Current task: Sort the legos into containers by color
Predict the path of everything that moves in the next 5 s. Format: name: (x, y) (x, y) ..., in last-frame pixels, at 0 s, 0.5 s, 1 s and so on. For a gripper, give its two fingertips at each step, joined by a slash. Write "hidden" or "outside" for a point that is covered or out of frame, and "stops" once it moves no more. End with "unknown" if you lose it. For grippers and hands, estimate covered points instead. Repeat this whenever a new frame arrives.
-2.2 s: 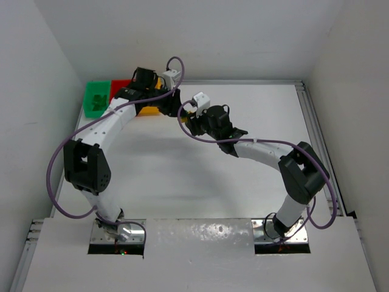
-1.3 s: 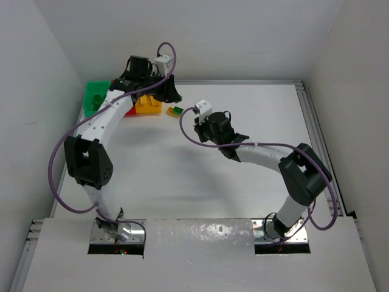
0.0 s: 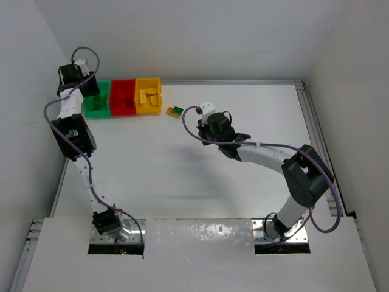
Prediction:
yellow lego brick: (174, 113) (174, 113) (174, 113) (174, 113) (174, 113) (174, 113) (176, 111) (185, 105) (194, 101) (202, 97) (202, 101)
robot's left gripper: (90, 91)/(99, 90) (85, 81)/(99, 80) (152, 81)/(162, 86) (171, 99)/(185, 110) (172, 104)/(183, 113) (174, 107)/(186, 116) (175, 109)/(183, 115) (182, 104)/(190, 108) (195, 83)/(202, 87) (197, 93)/(203, 95) (197, 93)/(203, 95)
robot's right gripper: (199, 133)/(200, 133) (200, 134)/(201, 134) (227, 131)/(239, 132) (231, 134)/(246, 137) (232, 136)/(246, 138) (232, 136)/(246, 138) (232, 136)/(246, 138) (218, 133)/(233, 128) (196, 118)/(210, 106) (192, 103)/(203, 93) (196, 99)/(201, 94)

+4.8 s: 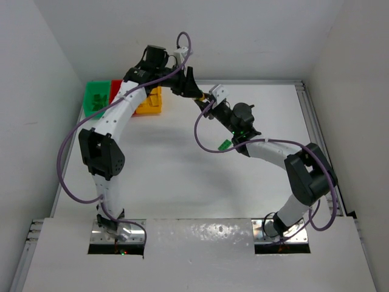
yellow lego brick: (202, 97) (203, 109) (206, 124) (203, 124) (202, 112) (201, 100) hidden hidden hidden (181, 102) hidden
small green lego brick: hidden (195, 78) hidden hidden hidden hidden (97, 98) (97, 98) (97, 98) (97, 98) hidden
robot's left gripper: (197, 93)/(203, 95) (194, 89)/(201, 91) (147, 59)/(158, 62) (85, 96)/(96, 96) (85, 92)/(100, 92) (97, 81)/(110, 84) (172, 90)/(179, 108) (176, 96)/(181, 109) (181, 101)/(183, 105) (177, 104)/(179, 108) (147, 83)/(152, 85)
robot's right gripper: (196, 99)/(202, 94) (197, 102)/(202, 97) (204, 130)/(209, 125) (203, 125)/(208, 121) (200, 118)/(205, 114) (201, 107)/(207, 104) (187, 92)/(193, 92) (182, 97)/(188, 99) (181, 97)/(187, 98) (188, 98)/(199, 102) (214, 99)/(227, 103)

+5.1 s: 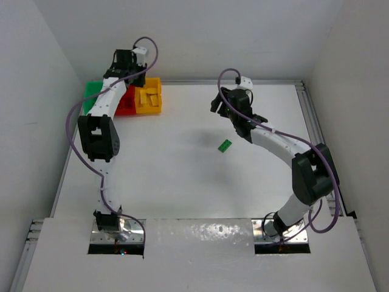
long green lego brick: (225, 145) (225, 145) (225, 145) (225, 145) (225, 145) (225, 145) (224, 144) (220, 137) hidden hidden (98, 97)
robot's left gripper: (142, 81)/(146, 83) (133, 82)/(148, 85) (168, 80)/(177, 86) (218, 131)/(226, 143) (228, 141)/(235, 157) (223, 138)/(231, 150) (225, 146)/(228, 149) (169, 94)/(175, 97) (92, 79)/(99, 79) (91, 93)/(97, 93) (85, 90)/(103, 90)
robot's right gripper: (214, 102)/(227, 106) (219, 106)/(234, 109) (241, 116)/(258, 119) (284, 132)/(301, 143) (288, 136)/(305, 148) (285, 138)/(301, 149) (286, 136)/(302, 147) (281, 135)/(294, 144) (248, 116)/(263, 120) (241, 113)/(256, 114) (239, 113)/(255, 113)

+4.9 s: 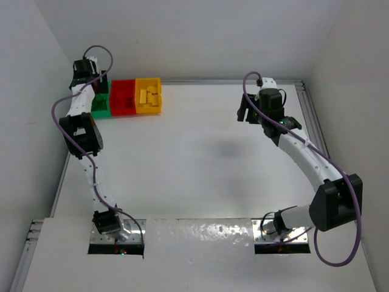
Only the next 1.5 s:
robot's left gripper: (85, 91)/(103, 90) (98, 85)/(117, 89) (106, 153)/(124, 164) (97, 163)/(120, 173)
robot's right gripper: (239, 112)/(255, 113) (240, 123)/(260, 123) (248, 132)/(270, 135) (253, 139)/(274, 144)

